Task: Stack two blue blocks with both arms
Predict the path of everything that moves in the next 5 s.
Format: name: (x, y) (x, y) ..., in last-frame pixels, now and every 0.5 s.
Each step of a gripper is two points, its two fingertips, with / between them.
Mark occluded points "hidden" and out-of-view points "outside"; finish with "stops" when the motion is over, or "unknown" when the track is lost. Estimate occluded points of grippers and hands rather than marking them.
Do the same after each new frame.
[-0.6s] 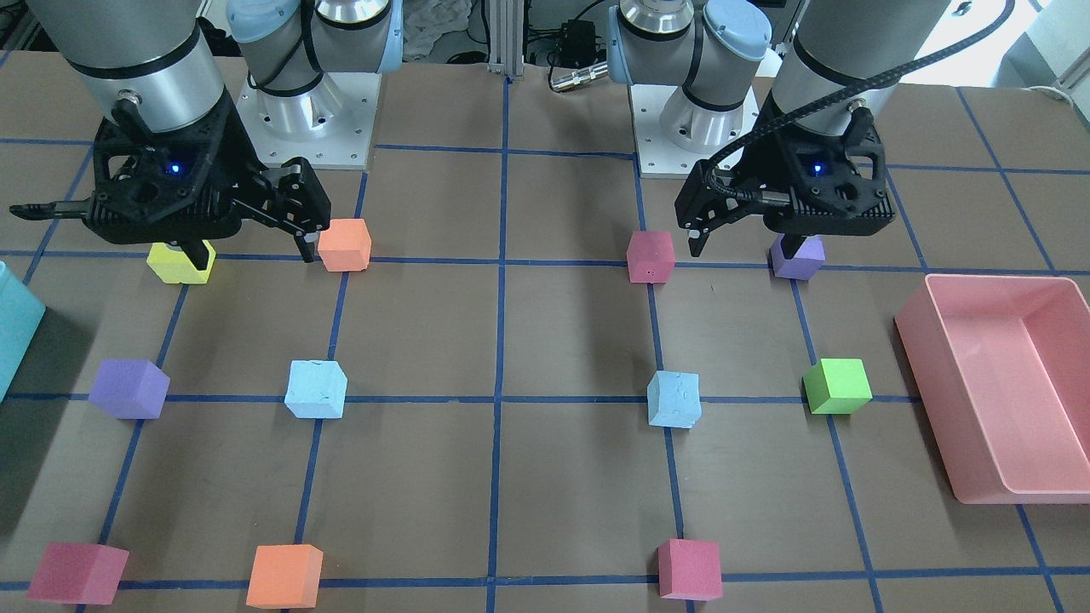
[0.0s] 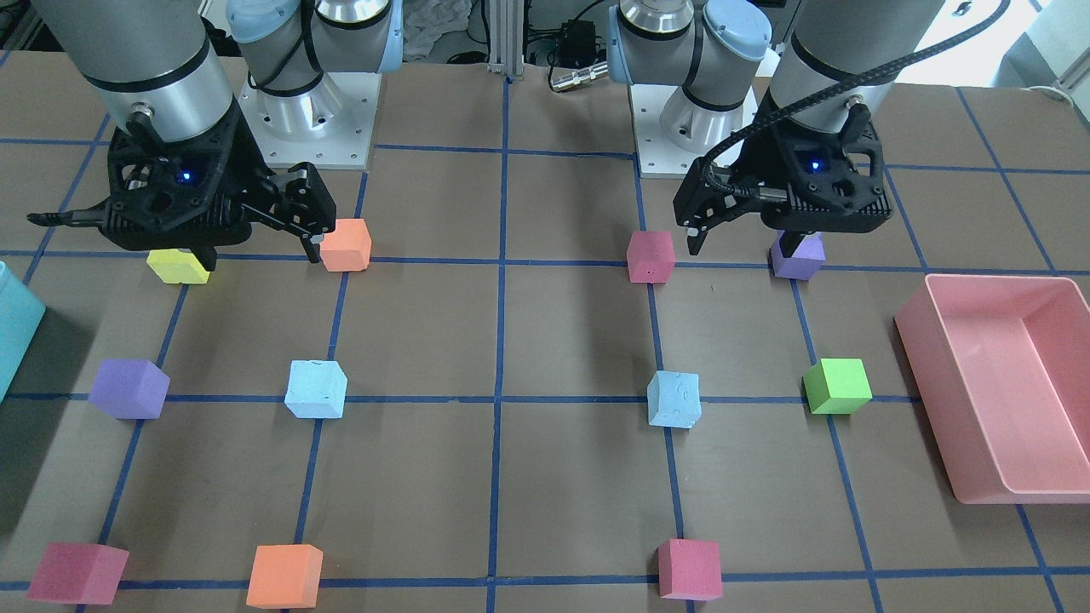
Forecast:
light blue block: (315, 388) (315, 388) (315, 388) (317, 388) (320, 388) (328, 390) (364, 403) (399, 415) (435, 445) (468, 532) (489, 555)
robot's left gripper: (777, 253)/(693, 251) (776, 256)/(693, 253) (769, 302)/(689, 299) (745, 371)/(672, 370) (724, 416)/(657, 415) (713, 427)/(650, 426) (702, 418)/(642, 416) (697, 399)/(638, 398) (694, 399)/(641, 397) (689, 404)/(655, 402) (699, 418)/(667, 416)
robot's right gripper: (313, 259)/(218, 266) (334, 320)/(257, 327) (350, 383)/(287, 390) (349, 399)/(289, 405) (343, 398)/(300, 402) (340, 396)/(304, 398) (336, 405)/(303, 407) (384, 416)/(353, 419) (465, 449)/(435, 455) (502, 556)/(470, 562) (518, 569)/(485, 576)

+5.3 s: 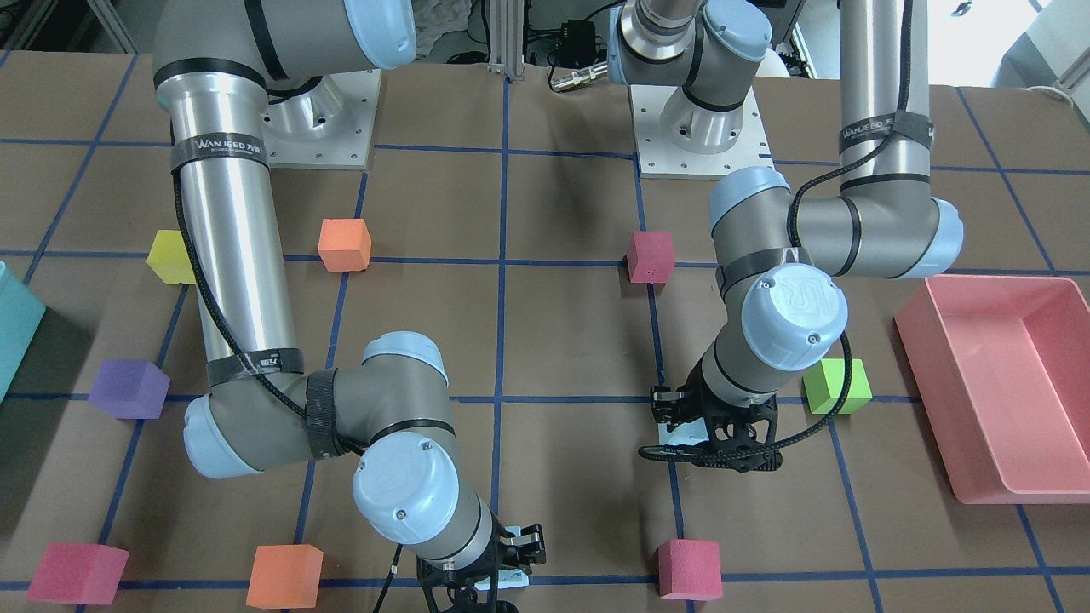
light blue block: (685, 421) (665, 455) (642, 489) (578, 518) (548, 533) (518, 548) (500, 555) stops
robot's left gripper: (706, 434)/(672, 432) (708, 458)/(673, 456) (665, 482)/(628, 481) (591, 515)/(552, 517) (540, 544)/(501, 549) (525, 547)/(487, 553) (522, 547)/(485, 552) (525, 551)/(471, 559) (562, 530)/(482, 538) (701, 445)/(610, 443) (755, 270)/(665, 268)
robot's right gripper: (530, 562)/(475, 574) (537, 558)/(465, 574) (468, 464)/(379, 481) (302, 284)/(202, 292) (298, 275)/(205, 279) (294, 295)/(200, 297) stops

